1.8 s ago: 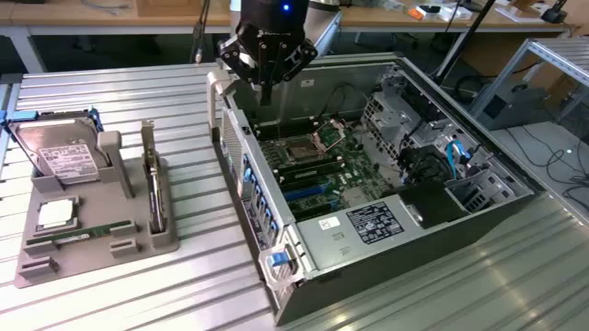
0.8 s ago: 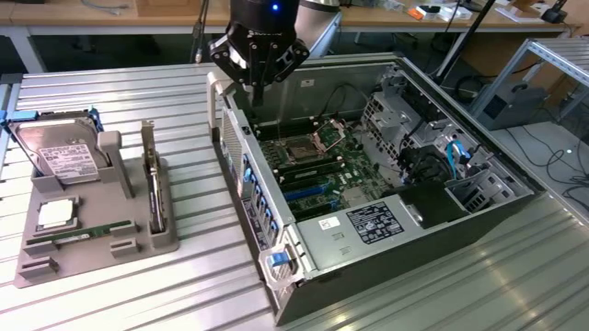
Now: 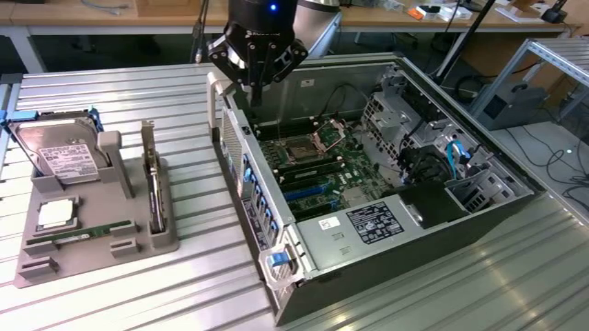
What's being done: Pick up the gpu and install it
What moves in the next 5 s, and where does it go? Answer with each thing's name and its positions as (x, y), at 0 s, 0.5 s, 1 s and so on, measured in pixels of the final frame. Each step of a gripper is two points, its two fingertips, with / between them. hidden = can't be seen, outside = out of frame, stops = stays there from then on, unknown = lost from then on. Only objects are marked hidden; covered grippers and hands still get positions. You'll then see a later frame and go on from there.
gripper: (254, 102)/(254, 102) (254, 102)/(253, 102) (253, 102)/(253, 102) (251, 103)/(251, 103) (250, 103)/(249, 103) (248, 103)/(248, 103) (247, 103)/(247, 103) (246, 103)/(246, 103) stops

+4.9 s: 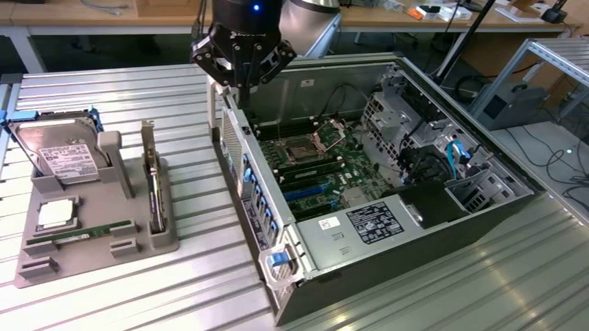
gripper: (242, 104)/(242, 104) (240, 104)/(239, 104) (237, 104)/(237, 104) (234, 105)/(234, 105) (232, 105)/(231, 105) (229, 105)/(229, 105) (227, 106)/(226, 106) (225, 106)/(225, 106) (224, 106)/(223, 106) (221, 106)/(221, 106) (218, 107)/(218, 107)

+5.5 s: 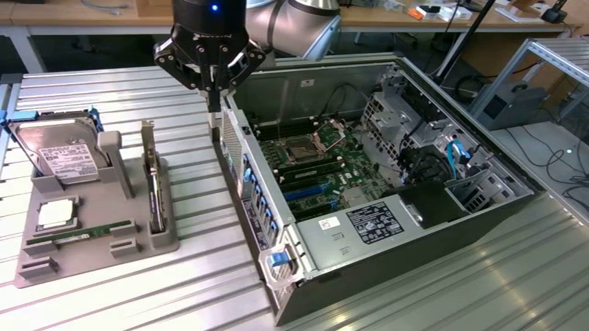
gripper: (215, 107)/(214, 107) (210, 108)/(210, 108) (205, 108)/(204, 108) (200, 109)/(200, 109) (197, 109)/(197, 110) (194, 110)/(193, 110) (190, 111)/(189, 111) (186, 111)/(185, 111) (183, 112)/(182, 112) (180, 112)/(180, 112) (177, 112)/(176, 112)

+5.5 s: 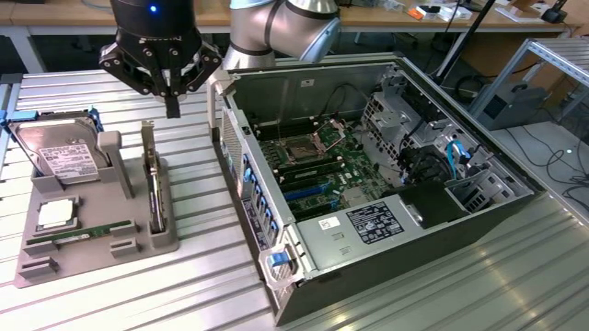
gripper: (174, 113)/(174, 113) (172, 113)/(171, 113) (168, 114)/(168, 114) (163, 114)/(163, 114) (158, 115)/(158, 115) (150, 116)/(150, 116) (144, 117)/(144, 117) (144, 117)/(143, 117) (144, 117)/(143, 117) (145, 117)/(142, 117) (156, 116)/(131, 118)

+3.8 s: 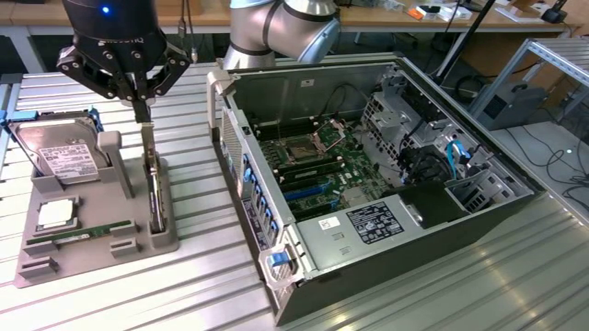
gripper: (144, 117)/(143, 117) (144, 117)/(143, 117) (153, 116)/(134, 118) (157, 115)/(129, 118) (157, 116)/(130, 119) stops

